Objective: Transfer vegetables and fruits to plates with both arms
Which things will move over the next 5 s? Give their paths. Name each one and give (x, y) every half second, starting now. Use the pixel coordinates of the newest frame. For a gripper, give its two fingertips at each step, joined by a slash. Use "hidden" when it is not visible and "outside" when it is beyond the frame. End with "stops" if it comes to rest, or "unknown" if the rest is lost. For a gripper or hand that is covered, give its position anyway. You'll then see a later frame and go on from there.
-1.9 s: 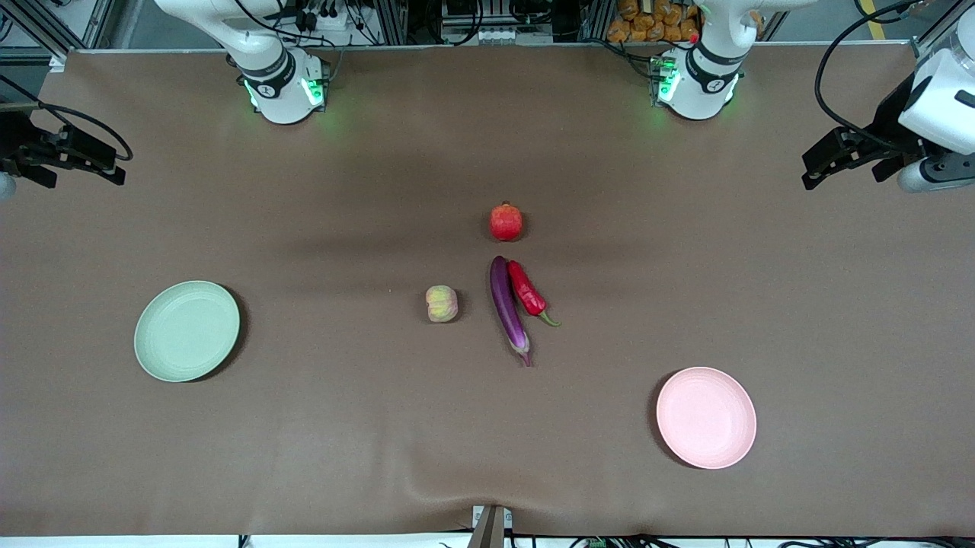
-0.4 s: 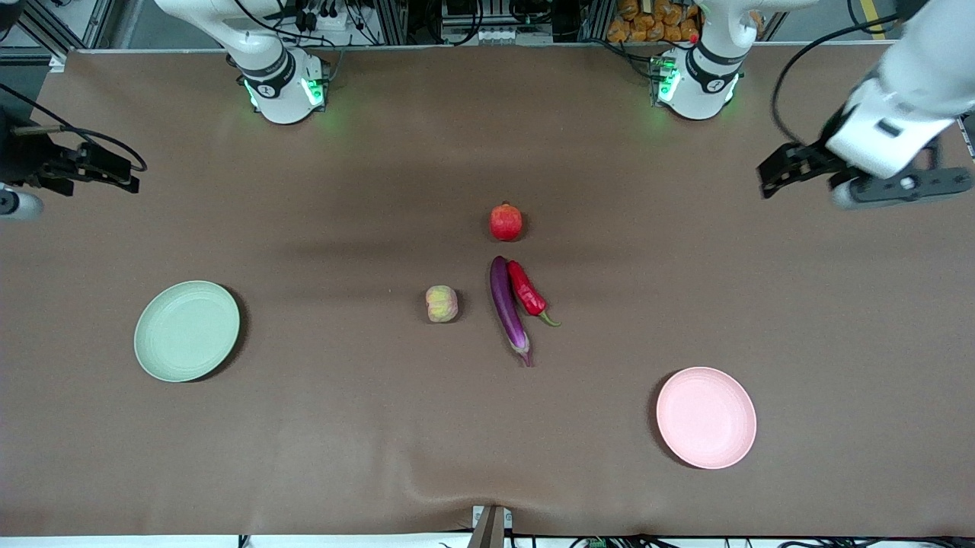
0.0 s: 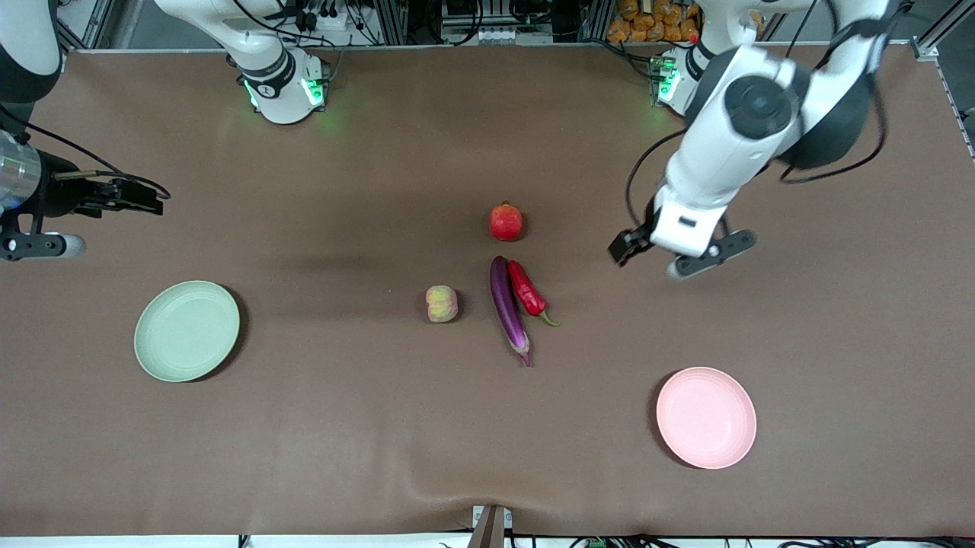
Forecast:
red chili pepper: (529, 291) (529, 291) (529, 291) (529, 292) (553, 301) (637, 316) (704, 356) (724, 393) (728, 412) stops
robot's left gripper: (625, 260)/(669, 242) (557, 308)/(588, 285) (518, 309)/(544, 287) (523, 310)/(542, 294) (544, 320)/(557, 310) (642, 338)/(659, 328) (713, 374)/(728, 364) (739, 425)/(751, 415) (734, 435)/(750, 421) (717, 438)/(748, 414) (591, 402)/(620, 375)
robot's right gripper: (104, 212)/(160, 209) (154, 221)/(204, 215) (206, 241)/(253, 232) (254, 228)/(302, 218) (309, 229)/(353, 220) (389, 220)/(432, 222) (455, 214)/(494, 225) (482, 207)/(518, 219) (485, 216)/(519, 230) (489, 213)/(521, 227) (480, 224)/(509, 238)

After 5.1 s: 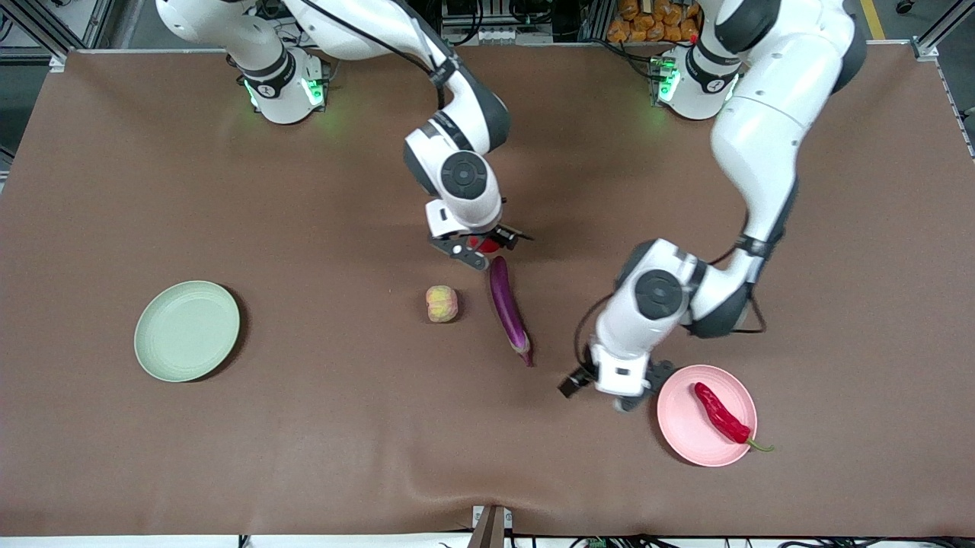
purple eggplant: (509, 309) (509, 309) (512, 311) (576, 345) (640, 380) (697, 410) (722, 422) (728, 422) (721, 419) (714, 416) (706, 415)
red pomegranate: (484, 236) (404, 252) (301, 279) (261, 293) (221, 307) (193, 317) (213, 312) hidden hidden (209, 311) (209, 311)
robot's left gripper: (566, 390)/(597, 364) (523, 349)/(552, 328) (488, 316)/(516, 298) (504, 318)/(517, 310) (578, 376)/(592, 367) (690, 422)/(700, 409) (710, 432)/(718, 420) (717, 433)/(725, 420) (711, 427)/(719, 415) (701, 424)/(711, 413) (685, 420)/(696, 410)
robot's right gripper: (471, 227)/(500, 243) (389, 242)/(423, 258) (282, 277)/(318, 284) (210, 297)/(242, 293) (184, 313)/(211, 300) (177, 326)/(205, 309) (203, 331)/(234, 310) (297, 324)/(334, 307) (361, 320)/(402, 311) (427, 306)/(467, 300) (425, 303)/(464, 298)

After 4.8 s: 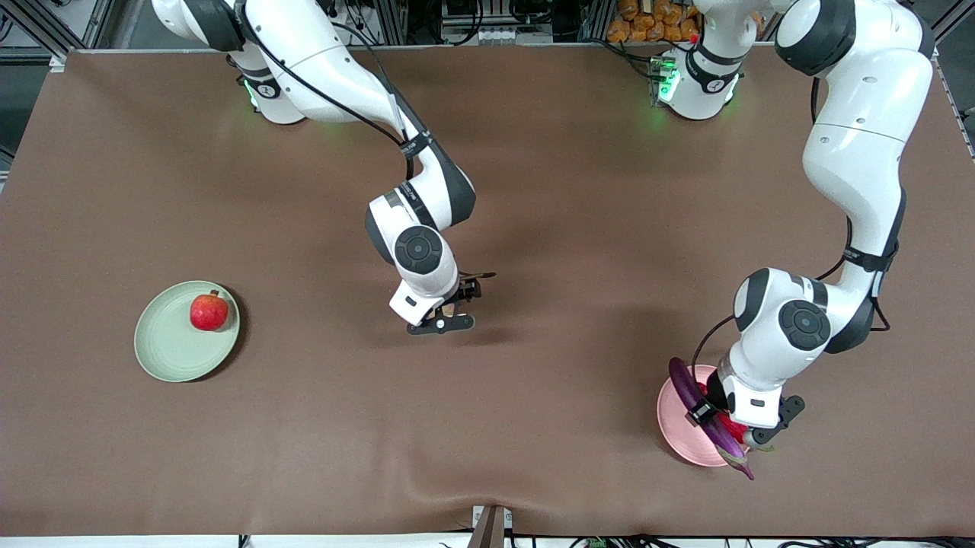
yellow-pink peach: hidden hidden hidden hidden (378, 327) (318, 328) (198, 330) (157, 331) stops
robot's left gripper: (693, 422)/(704, 413) (686, 420)/(697, 410) (689, 423)/(704, 407) (686, 427)/(710, 400) (693, 424)/(720, 395) (718, 372)/(756, 342) (763, 308)/(815, 288) (807, 251)/(866, 234) (843, 192)/(906, 178) (842, 180)/(905, 167) (836, 177)/(898, 164)
robot's right gripper: (427, 303)/(466, 297) (421, 306)/(461, 301) (419, 306)/(459, 301) (408, 307)/(447, 301) (401, 312)/(435, 309) (301, 340)/(338, 335) (174, 344)/(207, 328) (130, 338)/(160, 319) (146, 341)/(179, 317) (178, 315)/(218, 304) (155, 268)/(201, 265)

